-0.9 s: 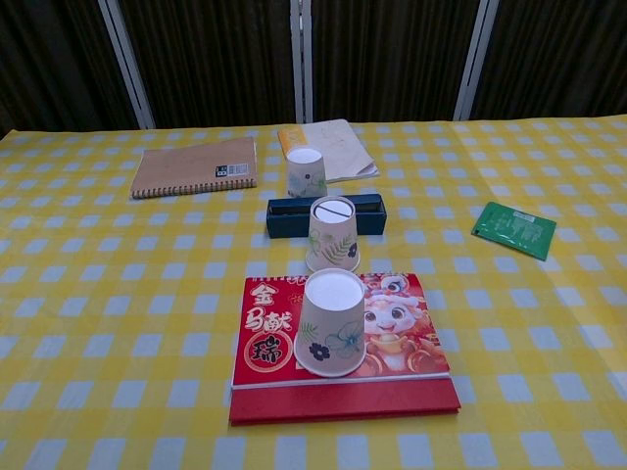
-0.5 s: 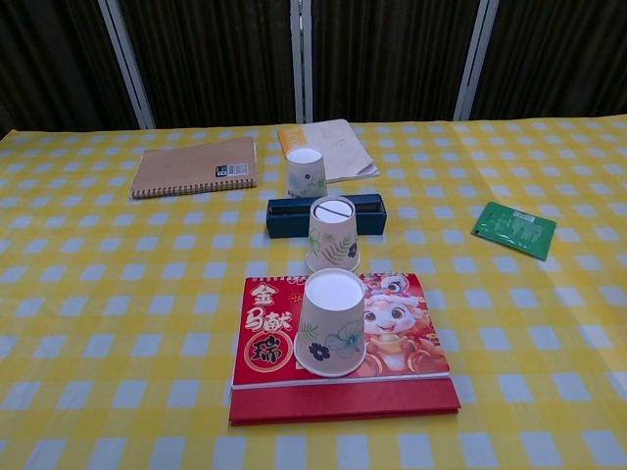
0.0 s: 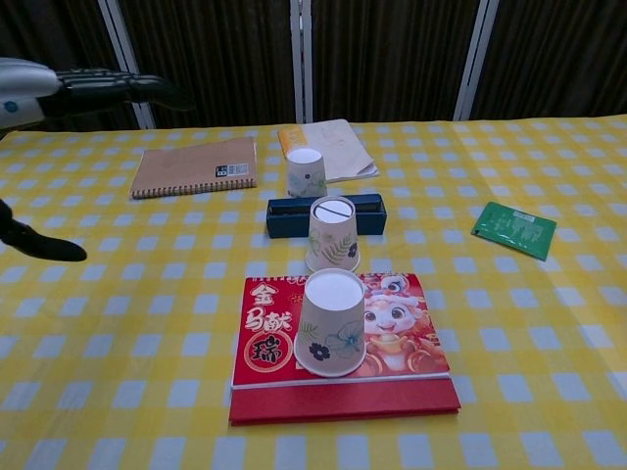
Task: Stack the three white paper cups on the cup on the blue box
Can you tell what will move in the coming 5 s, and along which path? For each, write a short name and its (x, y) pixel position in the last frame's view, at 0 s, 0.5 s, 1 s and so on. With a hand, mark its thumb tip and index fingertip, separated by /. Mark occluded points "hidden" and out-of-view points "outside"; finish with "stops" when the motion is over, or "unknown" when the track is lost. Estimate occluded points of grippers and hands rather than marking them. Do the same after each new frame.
white paper cup with blue flowers: (331, 323) (331, 323) (331, 323) (330, 273) (323, 205) (319, 179) (328, 209) (333, 230) stops
five-fingered robot hand: (83, 256)/(192, 106) (249, 320)/(375, 224) (297, 334)/(396, 264) (307, 281)/(364, 228) (308, 209)/(341, 164) (308, 180)/(335, 138) (313, 191)/(356, 130) (306, 173)/(359, 91) (297, 166)/(340, 94) (302, 184)/(333, 135) (302, 189)/(322, 157)

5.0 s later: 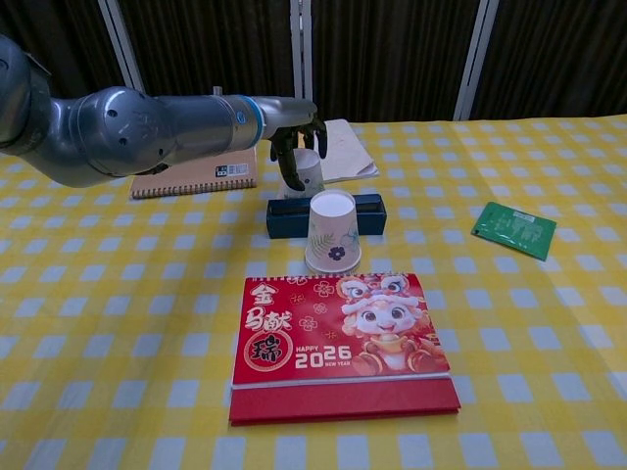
white paper cup with green flowers: (302, 179) (302, 165) (297, 124) (272, 128) (285, 155) (312, 170) (317, 177) (329, 198) (332, 216) stops
five-fingered robot hand: (302, 189)/(322, 157) (303, 170)/(318, 141) (295, 127)/(312, 97) (264, 132)/(289, 100) (276, 161)/(305, 128) (306, 176)/(333, 143) (311, 182)/(338, 147) (314, 184)/(355, 136) (323, 149)/(373, 79) (233, 125)/(296, 80) (0, 108)/(34, 47)

